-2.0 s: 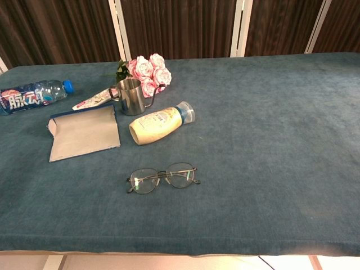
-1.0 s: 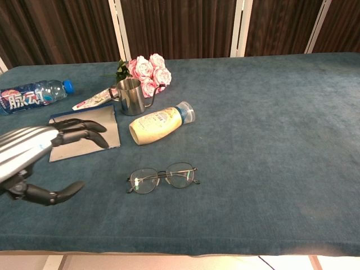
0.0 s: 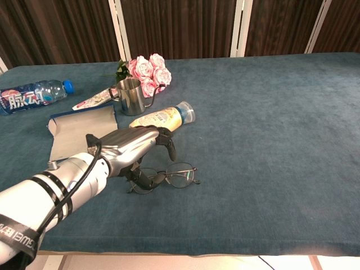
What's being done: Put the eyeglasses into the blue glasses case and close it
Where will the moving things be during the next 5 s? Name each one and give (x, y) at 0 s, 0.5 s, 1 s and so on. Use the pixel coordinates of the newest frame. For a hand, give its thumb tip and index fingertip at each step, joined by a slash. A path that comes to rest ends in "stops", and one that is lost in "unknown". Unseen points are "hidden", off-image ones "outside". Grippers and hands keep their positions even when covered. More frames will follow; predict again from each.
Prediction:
thin-framed eyeglasses: (163, 178) (164, 181) (163, 184) (162, 184) (159, 175) (140, 144) (105, 115) (91, 116) (85, 118) (79, 121) (79, 123)
five-fingered robot hand: (164, 176)/(173, 160) (162, 182)/(168, 172) (161, 186)/(162, 180) (162, 184)/(160, 179) (158, 172)/(157, 169) (136, 142)/(135, 138) (104, 113)/(102, 110) (90, 113)/(89, 110) (84, 116)/(83, 113) (79, 118)/(78, 115) (78, 116)/(79, 110)

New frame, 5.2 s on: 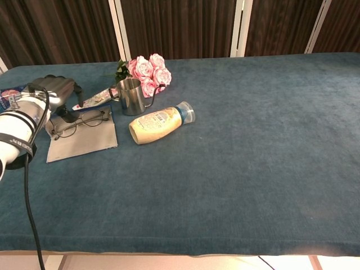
thin-framed eyeglasses: (80, 124) (80, 124) (80, 124) (80, 124) (80, 124) (81, 122) (83, 118) (86, 114) (87, 113) (85, 116) (80, 123)
blue folding glasses case: (82, 134) (82, 134) (82, 134) (82, 134) (81, 133) (81, 132) (82, 127) (84, 119) (85, 114) (84, 117) (78, 121)
five-fingered robot hand: (78, 114)/(81, 106) (99, 130)/(108, 114) (84, 153)/(95, 132) (78, 159)/(91, 135) (74, 159)/(86, 138) (73, 157)/(84, 138) (69, 151)/(80, 136) (70, 138)/(74, 131) (73, 128)/(76, 123) (74, 124)/(76, 117) (60, 116)/(64, 108)

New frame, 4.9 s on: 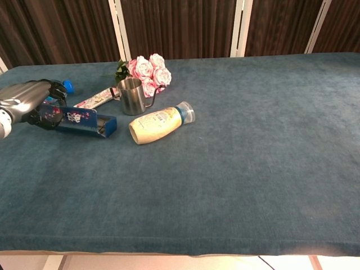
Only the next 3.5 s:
five-fingered robot hand: (60, 116)/(64, 108) (61, 114)/(64, 105) (67, 112)/(69, 104) (70, 110)/(71, 104) (74, 107)/(78, 95) (81, 108)/(88, 76) (52, 104)/(55, 76) (8, 93)/(0, 70)

